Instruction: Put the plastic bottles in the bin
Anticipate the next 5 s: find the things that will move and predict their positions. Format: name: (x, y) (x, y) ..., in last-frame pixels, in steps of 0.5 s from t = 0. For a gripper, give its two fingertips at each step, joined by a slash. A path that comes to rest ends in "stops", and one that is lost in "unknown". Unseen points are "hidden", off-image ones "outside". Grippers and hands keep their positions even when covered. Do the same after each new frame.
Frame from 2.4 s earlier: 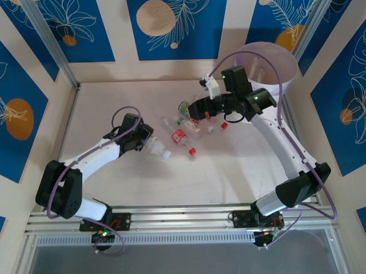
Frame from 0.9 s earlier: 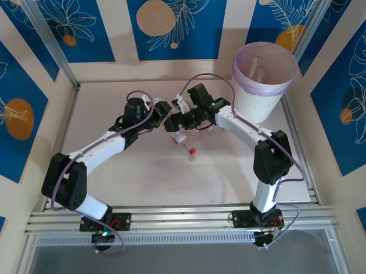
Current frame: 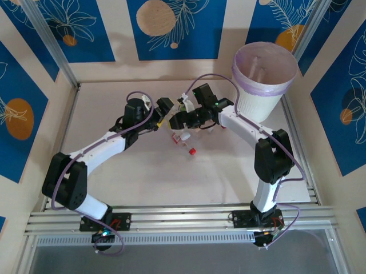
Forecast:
clear bottle with white cap: (176, 120) (186, 98) (222, 69) (257, 44) (265, 49) (271, 55) (270, 60) hidden hidden hidden hidden
robot's left gripper: (164, 118)/(173, 104) (157, 128)/(166, 115) (153, 137)/(163, 124) (147, 140)/(158, 127) (146, 140)/(157, 128) (146, 141)/(157, 128) (147, 142)/(158, 130) (147, 143)/(158, 130) (147, 143)/(159, 129) (152, 133)/(165, 121) (160, 130)/(173, 119)
robot's right gripper: (170, 127)/(179, 126) (183, 111)/(193, 109) (215, 74)/(228, 70) (252, 55)/(268, 53) (262, 58)/(277, 58) (264, 68)/(277, 69) (263, 71)/(277, 72) (262, 69)/(279, 71) (262, 63)/(279, 65) (248, 60)/(267, 59) (231, 89)/(247, 88)

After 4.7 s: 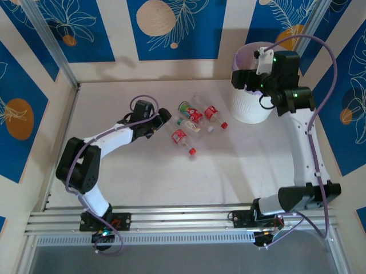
clear bottle with red label and red cap: (178, 135) (178, 135) (175, 137) (174, 137) (174, 134) (175, 133) (176, 128) (179, 119) (182, 110) (205, 80) (241, 41)
robot's left gripper: (156, 129)/(168, 117) (163, 131)/(176, 121) (164, 133)/(174, 125) (167, 130)/(173, 126) (168, 125)/(173, 120) (171, 123)/(175, 119) (173, 117)/(177, 113) (172, 117)/(177, 112) (161, 127)/(171, 115) (157, 137)/(167, 126) (157, 141)/(168, 131)
robot's right gripper: (236, 75)/(254, 74) (228, 101)/(243, 100) (227, 114)/(241, 115) (227, 117)/(241, 118) (205, 127)/(218, 126) (180, 136)/(192, 134) (173, 140)/(184, 139) (175, 139)/(183, 138) (179, 132)/(188, 131) (195, 96)/(205, 93) (234, 56)/(247, 54)

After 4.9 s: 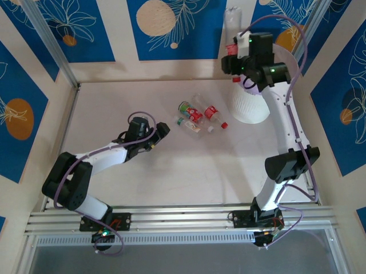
clear bottle with red label and red cap: (233, 44) (259, 43) (274, 45) (273, 54) (272, 61) hidden hidden hidden hidden (277, 74) (277, 74)
robot's left gripper: (157, 140)/(168, 130) (156, 142)/(167, 132) (156, 142)/(167, 132) (156, 143)/(167, 133) (157, 143)/(168, 133) (157, 144)/(168, 134) (157, 144)/(168, 134) (157, 145)/(168, 135) (161, 136)/(173, 127) (172, 128)/(183, 119) (177, 127)/(189, 120)
robot's right gripper: (226, 62)/(240, 60) (250, 58)/(264, 57) (265, 58)/(278, 59) (265, 72)/(277, 73) (263, 75)/(274, 76) (260, 74)/(277, 77) (259, 70)/(279, 73) (256, 59)/(278, 61) (245, 62)/(268, 62) (225, 97)/(245, 95) (225, 111)/(245, 110)

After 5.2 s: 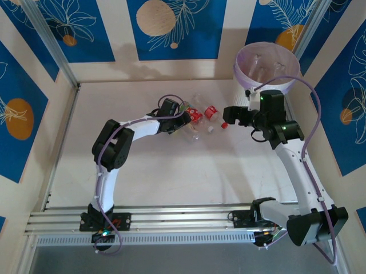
clear bottle with green neck band: (188, 128) (184, 129) (182, 129) (177, 134) (176, 133) (177, 133) (179, 132) (190, 123) (213, 92) (247, 61) (261, 53)
robot's left gripper: (178, 127)/(188, 121) (178, 127)/(187, 122) (177, 126)/(185, 121) (170, 129)/(178, 124) (171, 130)/(178, 124) (171, 130)/(178, 124) (169, 131)/(181, 120) (159, 127)/(171, 116) (152, 135)/(165, 124) (151, 137)/(164, 127) (149, 138)/(163, 128)
robot's right gripper: (227, 112)/(247, 112) (226, 116)/(246, 116) (218, 121)/(236, 120) (186, 135)/(202, 132) (176, 138)/(190, 135) (175, 137)/(185, 135) (176, 137)/(184, 136) (189, 131)/(197, 130) (210, 94)/(220, 92) (246, 61)/(257, 62) (255, 52)/(266, 54)

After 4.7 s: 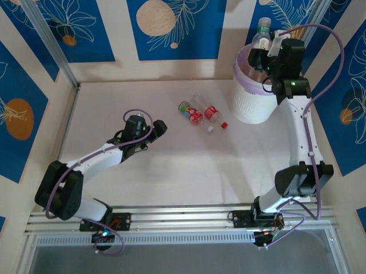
clear bottle with green neck band: (260, 49) (261, 55) (259, 65) (253, 70) (252, 79) hidden hidden (248, 79) stops
robot's left gripper: (150, 138)/(164, 127) (148, 138)/(161, 127) (146, 140)/(160, 129) (144, 143)/(159, 133) (145, 145)/(159, 135) stops
robot's right gripper: (254, 52)/(266, 54) (257, 55)/(268, 57) (256, 67)/(266, 69) (246, 73)/(260, 76) (247, 61)/(266, 63) (234, 58)/(255, 57) (202, 95)/(218, 89) (197, 118)/(209, 113) (197, 125)/(208, 121) (192, 127)/(206, 122) (192, 123)/(204, 119)

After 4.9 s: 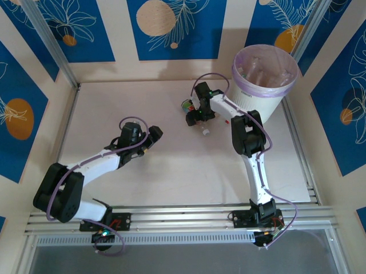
bottle with red and green label: (194, 116) (196, 116) (195, 98) (214, 74) (248, 64) (252, 64) (256, 64) (258, 65) (256, 71) (254, 76) (256, 74)
robot's right gripper: (191, 124)/(204, 119) (193, 122)/(202, 118) (191, 104)/(200, 100) (209, 79)/(220, 75) (244, 71)/(255, 70) (249, 69)/(260, 69) (251, 67)/(262, 68) (250, 69)/(267, 69) (249, 71)/(266, 70) (261, 73)/(270, 73) (263, 78)/(268, 78)

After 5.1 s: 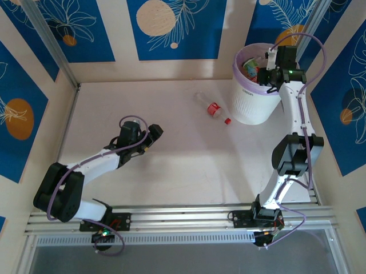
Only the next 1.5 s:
robot's right gripper: (262, 78)/(267, 78) (259, 76)/(266, 77) (245, 63)/(260, 62) (198, 93)/(212, 85)

